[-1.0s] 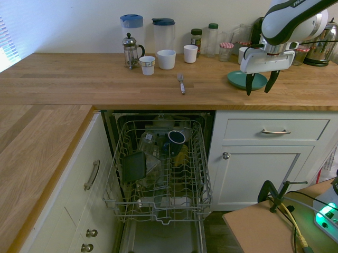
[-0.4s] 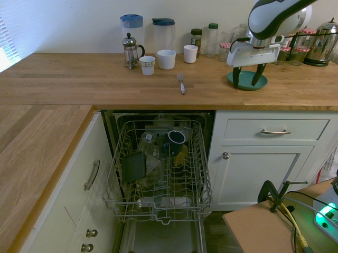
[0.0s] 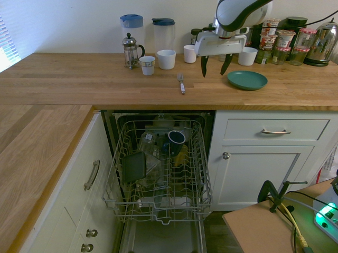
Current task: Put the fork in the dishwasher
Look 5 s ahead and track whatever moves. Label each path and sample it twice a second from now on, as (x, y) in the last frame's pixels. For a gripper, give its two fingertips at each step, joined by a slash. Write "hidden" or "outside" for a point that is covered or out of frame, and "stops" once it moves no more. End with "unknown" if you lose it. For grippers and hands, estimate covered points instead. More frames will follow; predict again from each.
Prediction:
white-handled fork: (182, 84) (182, 84) (182, 84) (182, 84) (182, 84) (182, 84) (185, 79) (190, 72) (194, 69) (195, 79) (190, 101)
robot gripper: (204, 77)/(222, 75) (181, 77)/(199, 76) (175, 81)/(193, 81) (174, 85)/(192, 85) (175, 86)/(192, 86) (178, 85)/(190, 85) (183, 82)/(190, 82) (188, 76)/(193, 76) (193, 72)/(196, 72) (193, 82)/(197, 82) (188, 102)/(192, 102)

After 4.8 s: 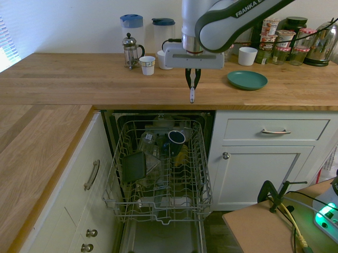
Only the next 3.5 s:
white-handled fork: (193, 87) (187, 121) (182, 141) (177, 157) (177, 167) (180, 175) (178, 184) (175, 190)
robot gripper: (191, 90)/(194, 90) (185, 122)/(189, 122) (180, 142)/(184, 142) (176, 158)/(180, 158) (176, 168)/(179, 168) (178, 176)/(182, 176) (178, 178)/(186, 178) (176, 176)/(190, 176)

